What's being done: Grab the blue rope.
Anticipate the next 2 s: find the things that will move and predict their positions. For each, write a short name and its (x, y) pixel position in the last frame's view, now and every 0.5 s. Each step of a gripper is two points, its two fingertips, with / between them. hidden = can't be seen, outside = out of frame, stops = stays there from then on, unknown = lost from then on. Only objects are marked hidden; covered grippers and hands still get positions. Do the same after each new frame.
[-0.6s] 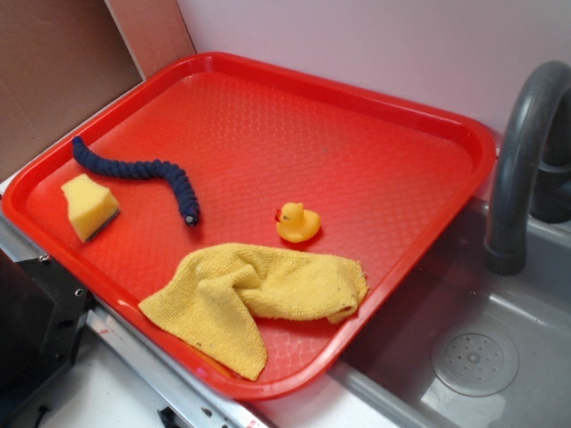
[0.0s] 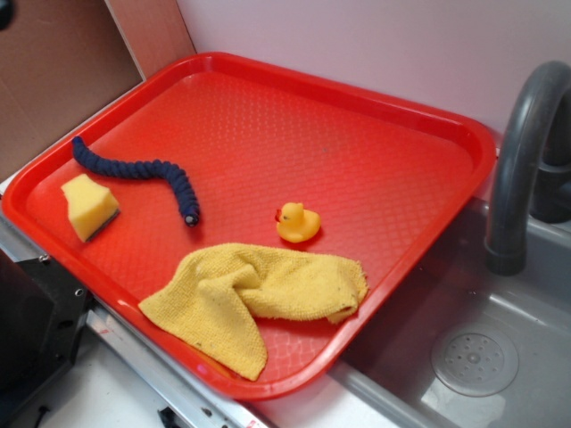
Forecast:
robot's right gripper: outside/(9, 14) (47, 63)/(123, 42) (138, 136)/(209, 110) (159, 186)/(222, 163) (181, 193)/(234, 175)

